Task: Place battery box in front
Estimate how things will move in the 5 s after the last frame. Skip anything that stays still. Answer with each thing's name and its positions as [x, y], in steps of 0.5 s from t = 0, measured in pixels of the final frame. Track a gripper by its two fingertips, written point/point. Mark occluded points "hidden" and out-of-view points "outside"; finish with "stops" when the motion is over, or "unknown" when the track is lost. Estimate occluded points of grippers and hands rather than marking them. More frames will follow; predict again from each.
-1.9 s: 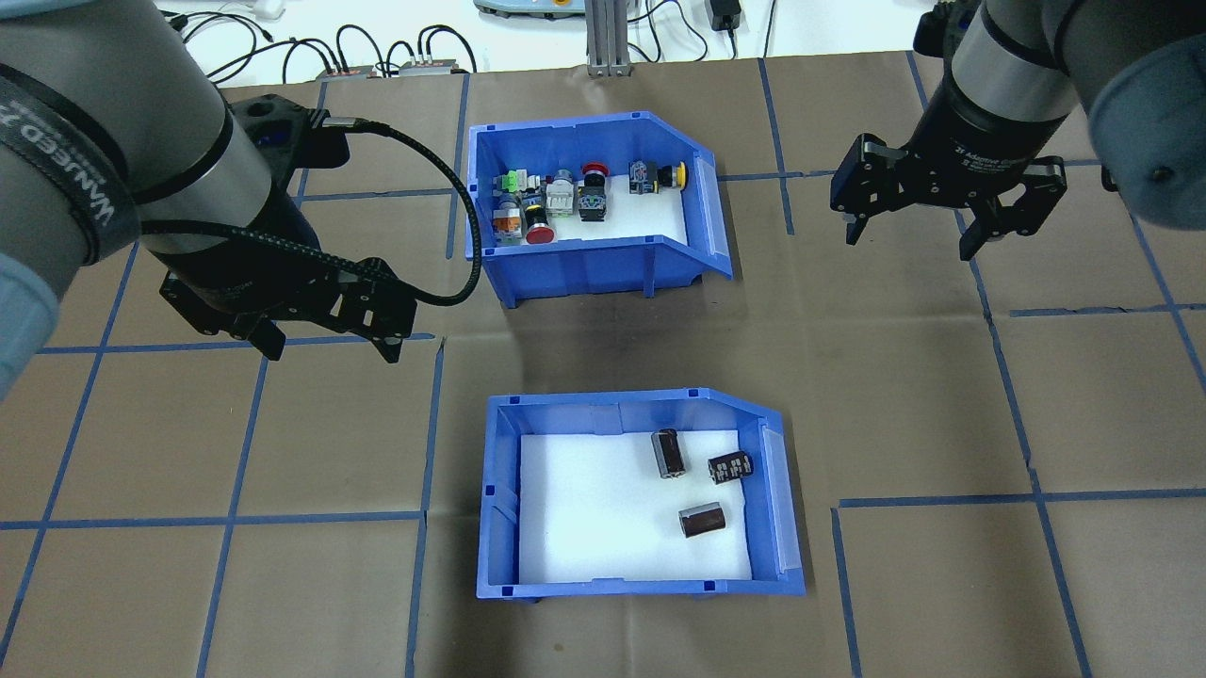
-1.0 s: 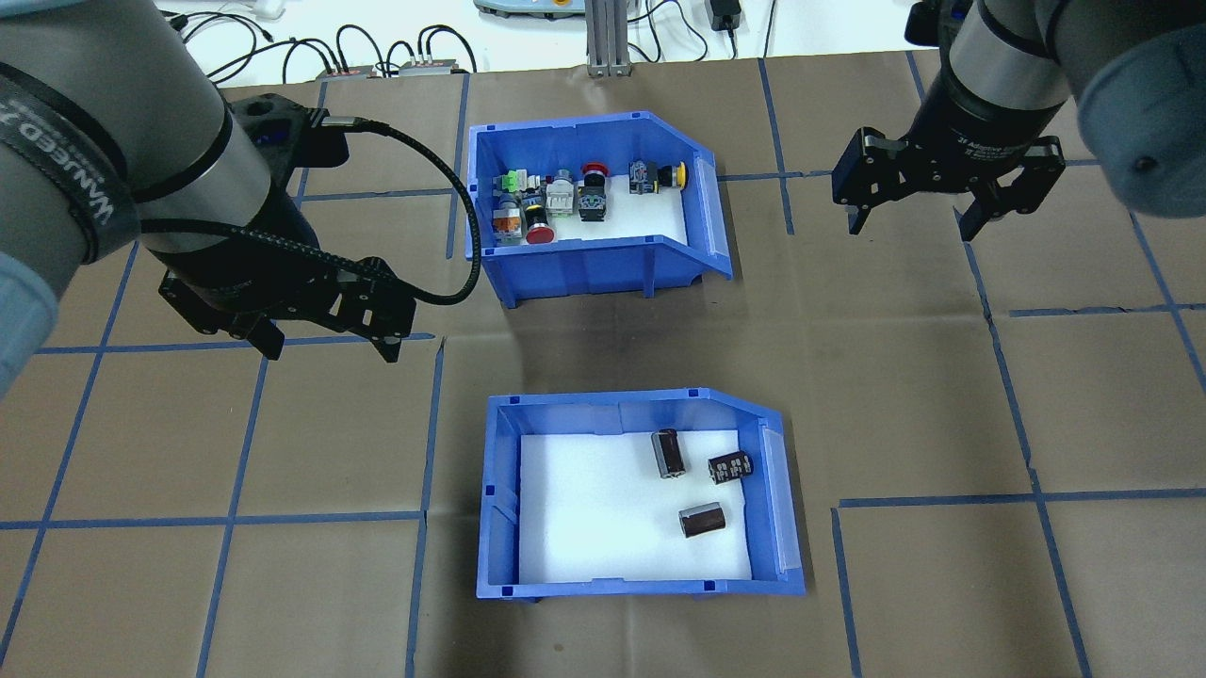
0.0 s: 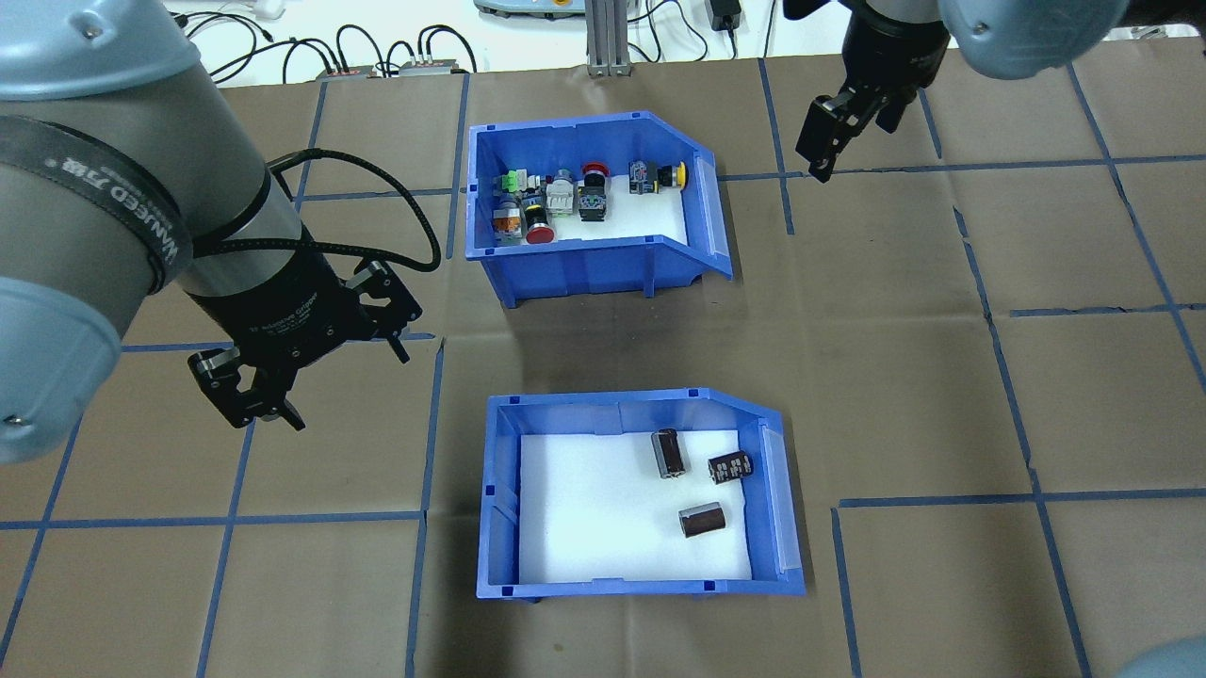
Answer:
blue bin with push buttons: [597, 207] [597, 207] [597, 207] [597, 207] [597, 207] [598, 205] [608, 185] [672, 155] [805, 121] [960, 120] [1002, 178]
blue bin with black batteries: [639, 495] [639, 495] [639, 495] [639, 495] [639, 495] [639, 495] [639, 495] [640, 499] [643, 511] [664, 485] [631, 393]
left gripper: [300, 428]/[405, 360] [384, 473]/[450, 382] [436, 507]/[484, 413] [480, 539]/[519, 441] [535, 594]/[556, 496] [573, 633]/[578, 545] [591, 622]/[593, 571] [604, 617]/[603, 589] [612, 626]/[609, 602] [625, 598]/[623, 573] [588, 494]/[584, 469]
right gripper: [823, 181]/[889, 130] [716, 170]/[739, 106] [615, 228]/[608, 149] [572, 265]/[562, 183] [560, 284]/[551, 204] [563, 277]/[556, 215] [577, 242]/[572, 204] [648, 200]/[645, 175] [796, 160]/[792, 136] [983, 158]/[978, 134] [1037, 228]/[1031, 203]

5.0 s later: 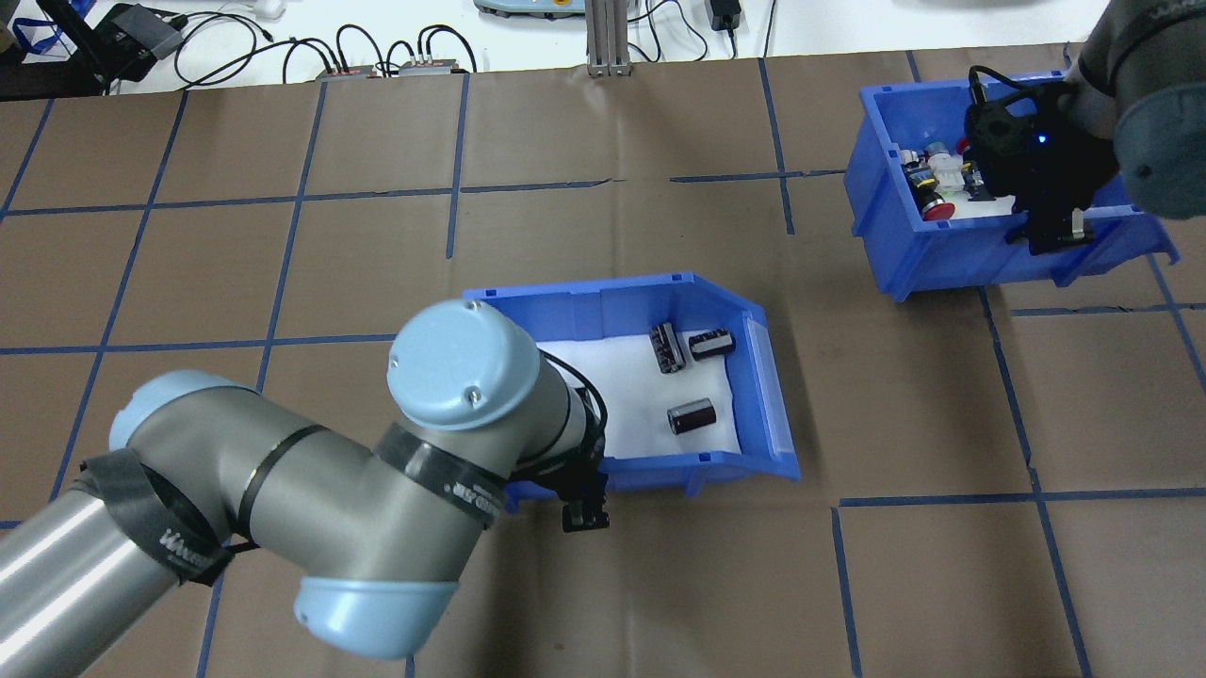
blue bin with push buttons: [1004, 181] [990, 259] [986, 266] [986, 267] [986, 269] [986, 274] [977, 334] [913, 376] [817, 387] [695, 394] [686, 408]
blue bin with black batteries: [629, 388] [627, 243] [647, 193] [650, 186] [640, 186] stops
left gripper: [586, 488]/[582, 463] [587, 318]/[584, 294] [615, 256]/[611, 231] [620, 247]/[616, 222] [616, 247]/[609, 191] [576, 250]/[589, 176] [424, 263]/[498, 193] [313, 251]/[423, 247] [288, 241]/[396, 266] [267, 245]/[380, 265] [239, 246]/[354, 263]
right gripper: [1040, 232]/[1035, 207] [1027, 331]/[1023, 307] [1024, 339]/[1020, 315] [1023, 341]/[1019, 316] [1023, 343]/[1019, 318] [1023, 348]/[1019, 323] [1003, 415]/[1001, 391] [927, 467]/[925, 443] [814, 487]/[812, 463] [670, 499]/[668, 475] [646, 507]/[644, 481]

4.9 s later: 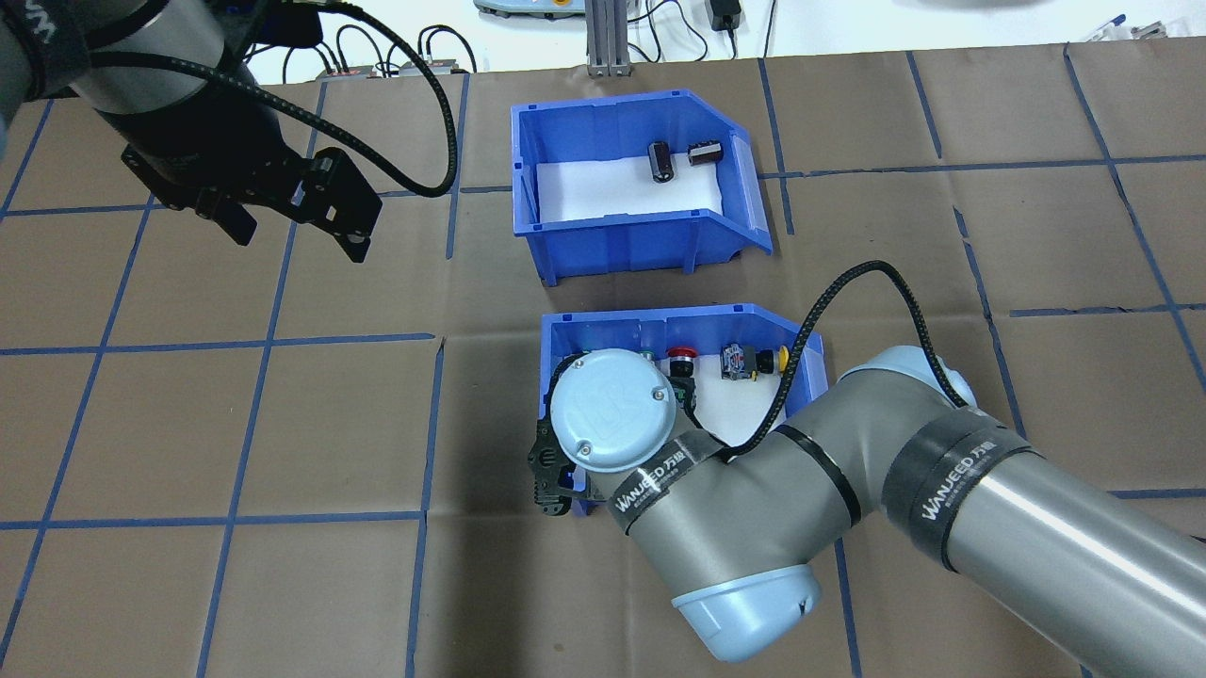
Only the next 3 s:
left gripper: [243, 243]/[358, 260] [223, 260]/[337, 275] [203, 281]/[318, 293] [204, 283]/[317, 292] [225, 287]/[336, 299] [233, 291]/[344, 304] [232, 293]/[343, 308]
right gripper: [646, 507]/[644, 482] [645, 510]/[645, 472] [646, 517]/[646, 436] [732, 415]/[759, 327] [795, 297]/[875, 252] [833, 240]/[938, 220] [835, 235]/[944, 236]

